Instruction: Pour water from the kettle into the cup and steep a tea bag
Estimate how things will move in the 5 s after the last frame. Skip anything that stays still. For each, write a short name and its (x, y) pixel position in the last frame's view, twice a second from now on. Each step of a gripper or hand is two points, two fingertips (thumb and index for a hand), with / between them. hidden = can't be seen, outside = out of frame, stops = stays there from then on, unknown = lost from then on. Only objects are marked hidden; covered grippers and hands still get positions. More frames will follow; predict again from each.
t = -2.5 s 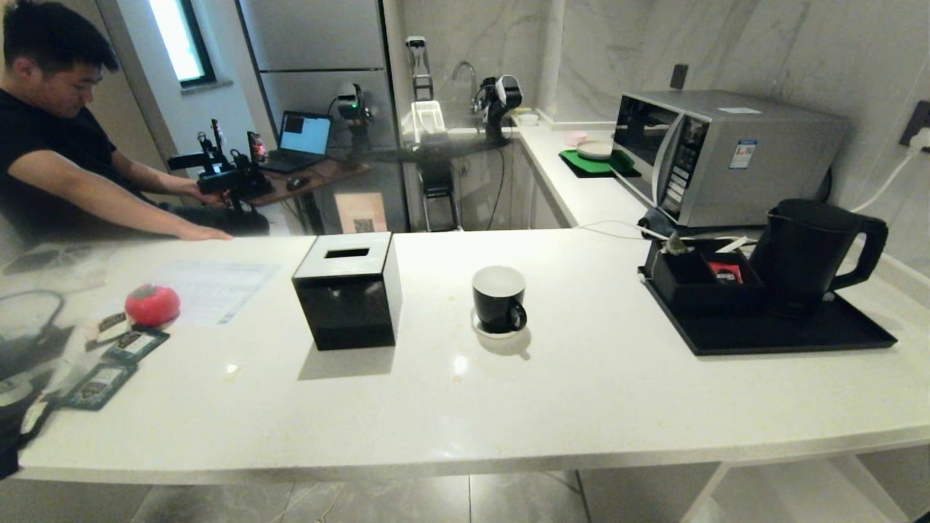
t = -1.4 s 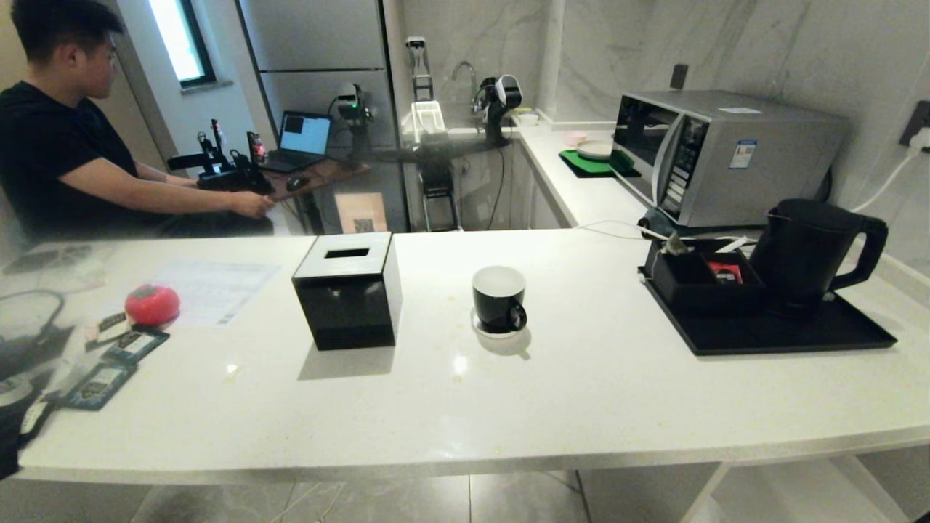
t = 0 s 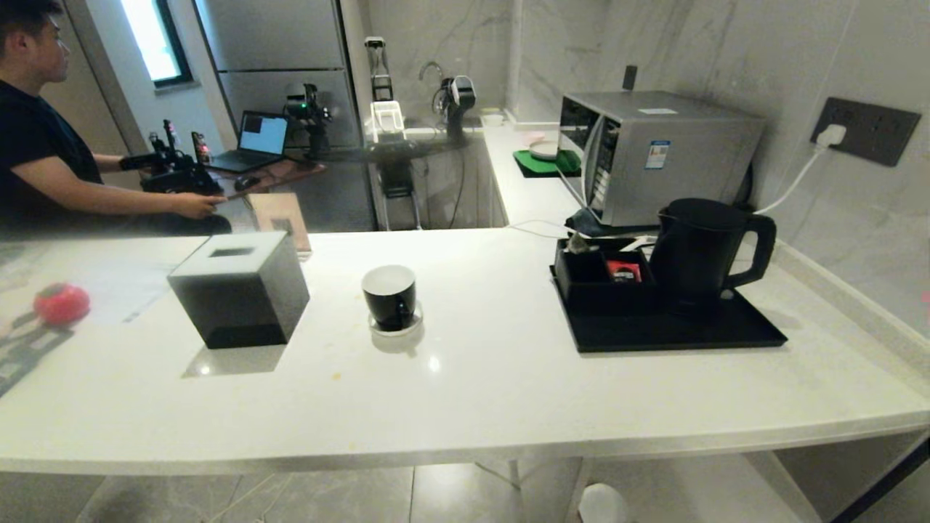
black electric kettle: (705, 251) (680, 251) (655, 251) stops
human hand on the right: (222, 198)/(225, 202) (209, 198)/(211, 203) (195, 199)/(196, 203) (196, 199)/(198, 203) (198, 199)/(199, 203) (183, 176)/(193, 182) (169, 141)/(174, 138) (205, 151)/(216, 147) (229, 158)/(243, 155) stops
human hand on the left: (142, 160)/(153, 164) outside outside outside (118, 157)/(128, 161) (142, 146)/(154, 148) (198, 150)/(212, 147) stops
robot's right gripper: outside outside outside outside outside outside outside outside (805, 289)/(807, 288) (749, 305)/(787, 306) (713, 282)/(768, 287)

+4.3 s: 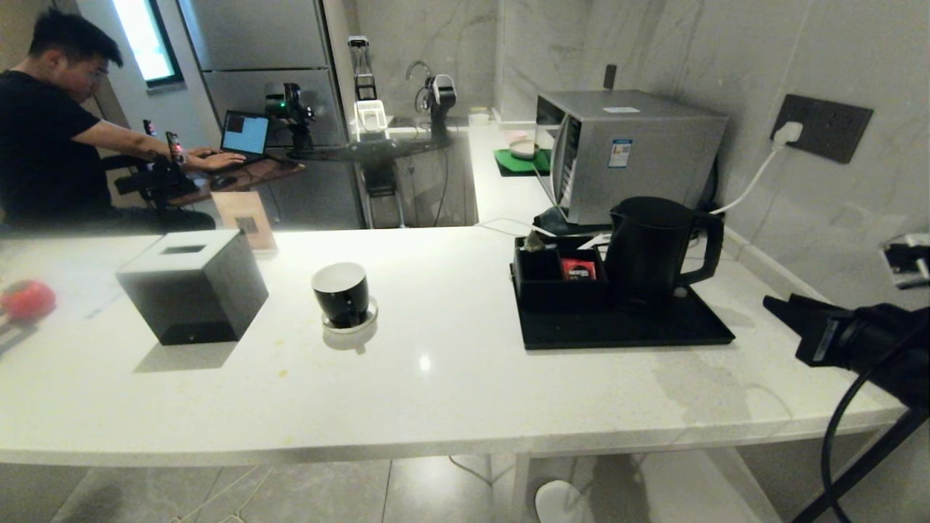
robot's right gripper: (765, 300)/(790, 301) (723, 293)/(775, 296) (707, 274)/(768, 281) (703, 266)/(767, 276) (698, 258)/(761, 268) (694, 245)/(756, 257) (695, 233)/(754, 245) (696, 229)/(755, 242) (695, 229)/(754, 242) (694, 227)/(752, 240) (708, 228)/(736, 234)

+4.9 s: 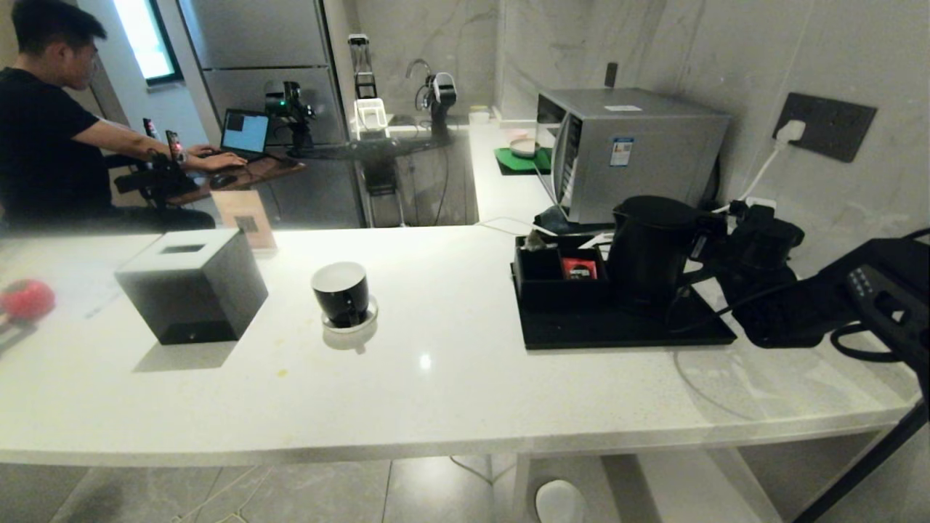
black electric kettle: (657, 251) (661, 250) (661, 247) (663, 242) (665, 237) (670, 231) (674, 226) (662, 220) (653, 229) stops
robot's right gripper: (707, 228)/(737, 235) (713, 228)/(728, 232) (715, 220)/(731, 223) (715, 212)/(731, 216) (722, 209)/(739, 212) (733, 203)/(751, 207) (742, 200)/(760, 204) (725, 189)/(744, 193) (715, 193)/(734, 196) stops

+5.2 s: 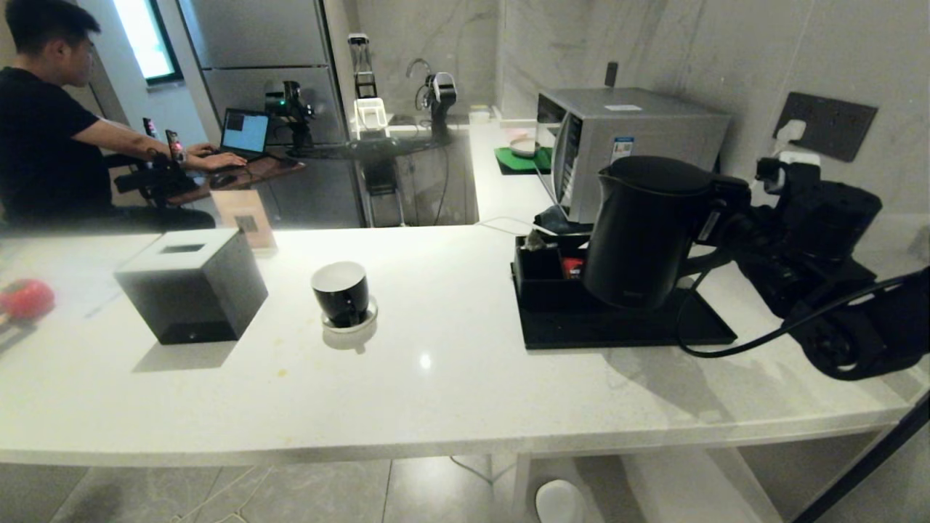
black electric kettle: (650, 231) (645, 239) (642, 241) (638, 243) (638, 244) (637, 246) (637, 247) (637, 247) (635, 246) (631, 249) (625, 256)
human hand on the right: (230, 160)/(246, 160) (230, 160)/(246, 160) (232, 160)/(248, 161) (235, 161)/(251, 162) (248, 162)/(264, 163) (268, 163)/(285, 164) (283, 163)/(300, 164) stops
human hand on the left: (199, 151)/(214, 150) (199, 151)/(214, 150) (202, 152)/(216, 150) (205, 152)/(218, 151) (217, 153)/(230, 151) (236, 153)/(248, 151) (251, 154)/(262, 153) stops
robot's right gripper: (714, 194)/(734, 197) (709, 200)/(729, 203) (704, 202)/(724, 205) (705, 202)/(726, 204) (706, 201)/(726, 204) (706, 201)/(726, 204) (705, 202)/(725, 205) (706, 201)/(726, 204) (700, 202)/(721, 204) (693, 200)/(714, 200) (679, 205)/(700, 205)

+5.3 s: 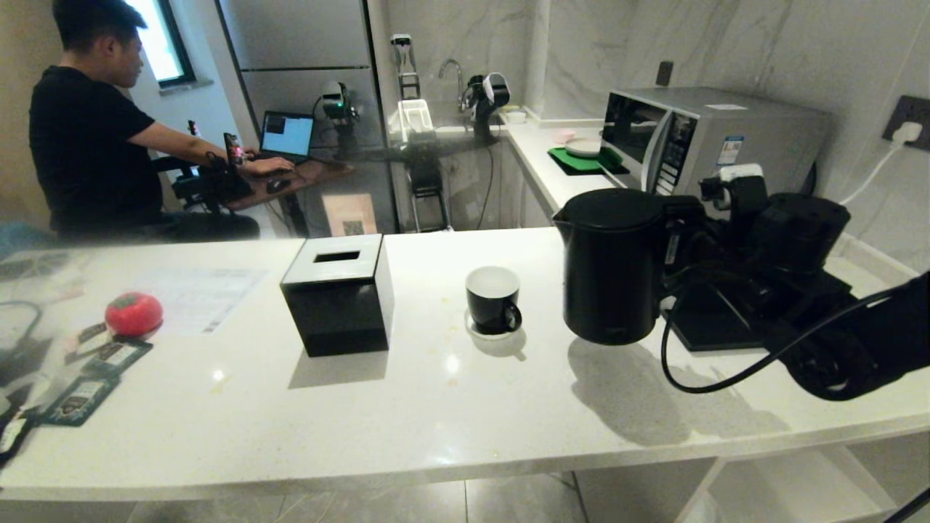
black electric kettle: (620, 263) (615, 261) (609, 258) (604, 255) (594, 256) (587, 258) stops
human hand on the right: (278, 163)/(295, 164) (276, 159)/(294, 160) (278, 158)/(295, 157) (277, 158)/(293, 157) (273, 157)/(289, 155) (267, 155)/(283, 153) (269, 157)/(285, 155) (274, 159)/(290, 156) (272, 156)/(289, 153) (267, 154)/(283, 151) (265, 152)/(281, 149)
robot's right gripper: (672, 212)/(692, 210) (663, 209)/(682, 206) (653, 201)/(673, 197) (646, 195)/(664, 190) (637, 195)/(654, 187) (620, 190)/(637, 182) (615, 194)/(631, 185) (614, 195)/(630, 185) (610, 190)/(626, 180) stops

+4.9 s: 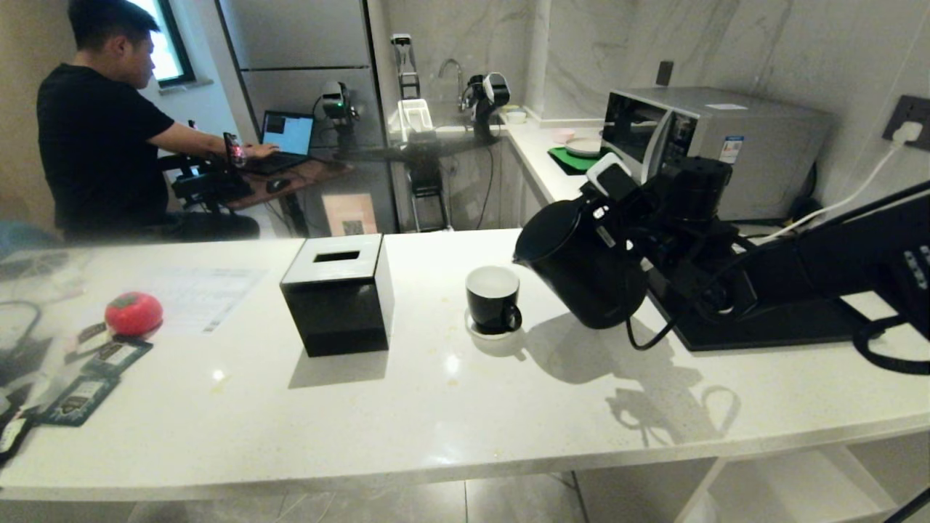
human hand on the right: (263, 151)/(279, 148) (271, 154)/(287, 151) (276, 160)/(293, 160) (278, 162)/(295, 164) stops
robot's right gripper: (606, 192)/(621, 181) (604, 193)/(619, 182) (604, 194)/(617, 182) (601, 189)/(614, 177) (600, 190)/(612, 177) (592, 190)/(604, 177) stops

